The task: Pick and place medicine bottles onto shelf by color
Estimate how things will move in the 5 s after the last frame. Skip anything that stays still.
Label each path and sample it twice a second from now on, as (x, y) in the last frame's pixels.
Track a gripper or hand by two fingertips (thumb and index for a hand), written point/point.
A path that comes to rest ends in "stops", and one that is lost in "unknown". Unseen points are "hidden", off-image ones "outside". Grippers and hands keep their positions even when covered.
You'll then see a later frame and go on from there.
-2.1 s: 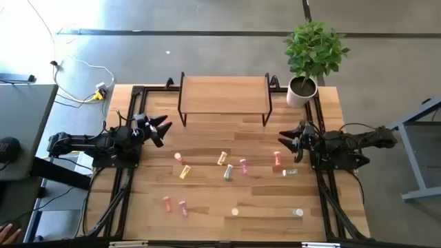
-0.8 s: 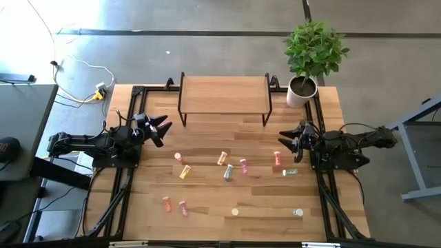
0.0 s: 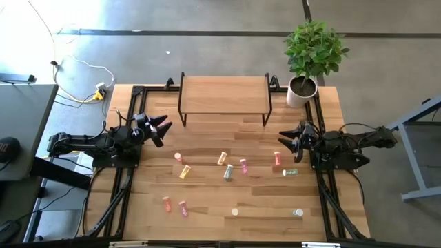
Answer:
robot's left gripper: (168, 117)/(173, 123) (168, 117)/(173, 123) (168, 117)/(173, 124) (168, 116)/(170, 120) (164, 112)/(166, 120) (174, 134)/(176, 144) (176, 145)/(177, 156) (177, 148)/(179, 159) (178, 150)/(179, 160) (179, 153)/(180, 158) (181, 155)/(182, 160)

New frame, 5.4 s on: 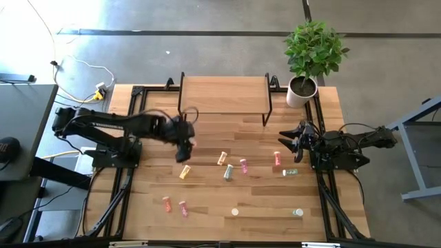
red medicine bottle with white cap: (192, 143) hidden hidden hidden hidden hidden hidden hidden (194, 85) hidden hidden
robot's left gripper: (193, 138)/(194, 143) (193, 81)/(195, 85) (191, 70)/(194, 74) (193, 80)/(195, 84) (191, 82)/(194, 86) (193, 83)/(195, 86) (192, 84)/(195, 88) (191, 82)/(196, 89) (193, 69)/(199, 76) (203, 72)/(207, 80) (209, 96)/(212, 103)
robot's right gripper: (278, 139)/(278, 133) (278, 139)/(278, 133) (278, 139)/(278, 133) (278, 139)/(278, 133) (278, 139)/(278, 133) (278, 139)/(278, 133) (278, 139)/(278, 133) (278, 138)/(278, 133) (278, 137)/(279, 132) (285, 129)/(284, 124) (286, 128)/(286, 123)

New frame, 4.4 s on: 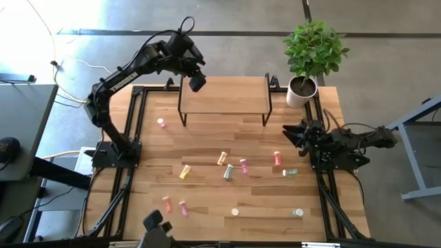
robot's left gripper: (200, 70)/(205, 78) (207, 89)/(210, 96) (212, 118)/(214, 125) (207, 141)/(207, 149) (200, 144)/(199, 153) (197, 147)/(197, 156) (196, 148)/(196, 157) (196, 148)/(196, 157) (195, 147)/(196, 156) stops
robot's right gripper: (282, 131)/(282, 126) (286, 128)/(286, 123) (283, 132)/(282, 126) (265, 150)/(264, 144) (256, 179)/(255, 172) (248, 191)/(248, 184) (240, 211)/(238, 200) (236, 213)/(234, 202) (236, 216)/(233, 205) stops

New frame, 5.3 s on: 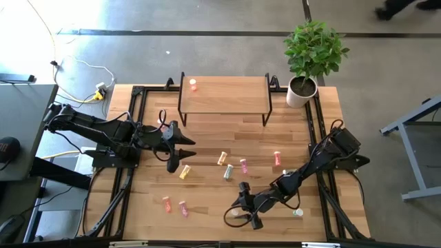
yellow medicine bottle with white cap: (235, 211) (235, 211) (235, 212) (232, 212) (224, 208) (212, 185) hidden hidden (214, 126) (223, 120) (227, 85)
robot's left gripper: (195, 144)/(196, 153) (195, 144)/(196, 153) (195, 144)/(196, 153) (195, 144)/(196, 153) (194, 138)/(195, 147) (191, 125)/(193, 133) (186, 115)/(189, 124) (186, 115)/(189, 123) (186, 115)/(189, 123) (186, 115)/(189, 123) (185, 112)/(188, 120)
robot's right gripper: (235, 218)/(232, 207) (235, 219)/(232, 209) (233, 218)/(231, 211) (230, 218)/(229, 213) (221, 213)/(220, 208) (209, 188)/(209, 183) (206, 166)/(206, 161) (206, 141)/(207, 137) (210, 128)/(210, 123) (220, 121)/(220, 116) (221, 85)/(223, 81)

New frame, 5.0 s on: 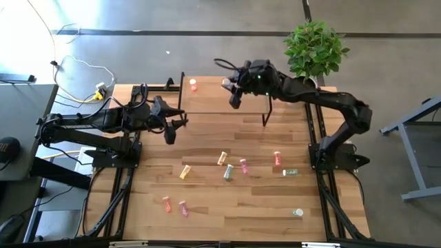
yellow medicine bottle with white cap: (227, 85) (220, 86) (217, 83) stops
hand on the right: outside outside (232, 246)/(238, 238) (230, 245)/(236, 236) (230, 244)/(236, 235) (230, 243)/(237, 234) (230, 243)/(237, 233) (230, 242)/(237, 232) (231, 240)/(238, 231) (237, 236)/(246, 226) (244, 231)/(255, 221)
robot's left gripper: (185, 112)/(188, 120) (182, 105)/(186, 112) (180, 102)/(186, 108) (180, 102)/(186, 109) (180, 102)/(186, 109) (181, 102)/(186, 109) (181, 102)/(186, 109) (181, 102)/(186, 109) (178, 106)/(183, 113) (168, 110)/(174, 116) (155, 110)/(163, 113)
robot's right gripper: (221, 85)/(223, 81) (216, 86)/(217, 82) (213, 85)/(214, 81) (212, 88)/(214, 85) (212, 89)/(213, 85) (212, 89)/(213, 85) (212, 89)/(214, 83) (212, 89)/(214, 83) (212, 83)/(214, 76) (214, 73)/(217, 66) (223, 63)/(227, 56)

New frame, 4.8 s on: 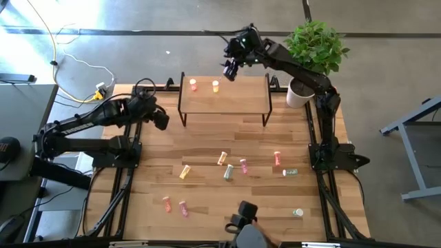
hand on the right: (243, 231)/(253, 221) (247, 231)/(258, 222) (247, 231)/(258, 222) (247, 231)/(259, 223) (247, 237)/(259, 230) (246, 245)/(257, 239) outside outside outside outside outside
robot's left gripper: (156, 110)/(163, 113) (153, 112)/(160, 115) (158, 129)/(165, 131) (158, 156)/(165, 157) (152, 177)/(160, 178) (155, 199)/(163, 201) (159, 205)/(167, 207) (163, 206)/(171, 208) (163, 207)/(166, 208) (170, 202)/(174, 204) (184, 181)/(186, 184)
robot's right gripper: (221, 64)/(224, 57) (225, 65)/(228, 58) (226, 66)/(229, 60) (226, 67)/(229, 60) (227, 70)/(230, 64) (224, 80)/(228, 73) (224, 84)/(228, 78) (225, 85)/(228, 78) (225, 85)/(229, 79) (225, 87)/(228, 80) (225, 97)/(227, 90)

